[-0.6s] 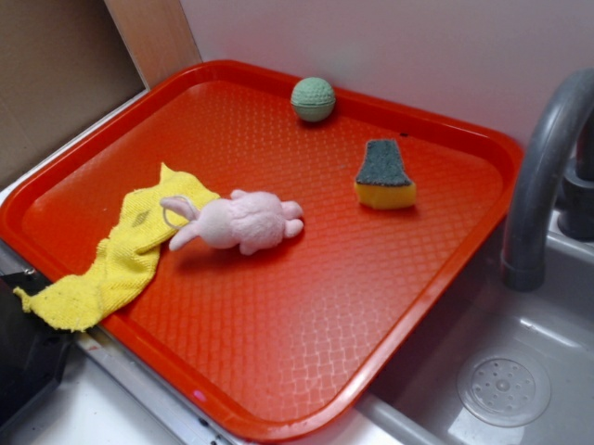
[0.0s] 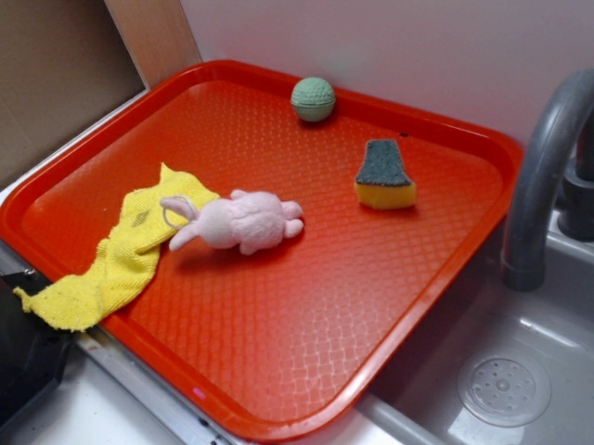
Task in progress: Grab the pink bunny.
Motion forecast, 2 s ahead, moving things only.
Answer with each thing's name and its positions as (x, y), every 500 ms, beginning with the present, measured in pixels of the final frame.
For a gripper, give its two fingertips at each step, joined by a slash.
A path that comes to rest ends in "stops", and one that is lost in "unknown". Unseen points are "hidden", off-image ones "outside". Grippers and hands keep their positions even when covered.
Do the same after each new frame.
pink plush bunny: (237, 222) (237, 222) (237, 222) (224, 214) (202, 201)
robot's right gripper: outside (107, 38)/(124, 84) (204, 112)/(221, 169) (234, 183)/(248, 244) (227, 200)/(238, 242)

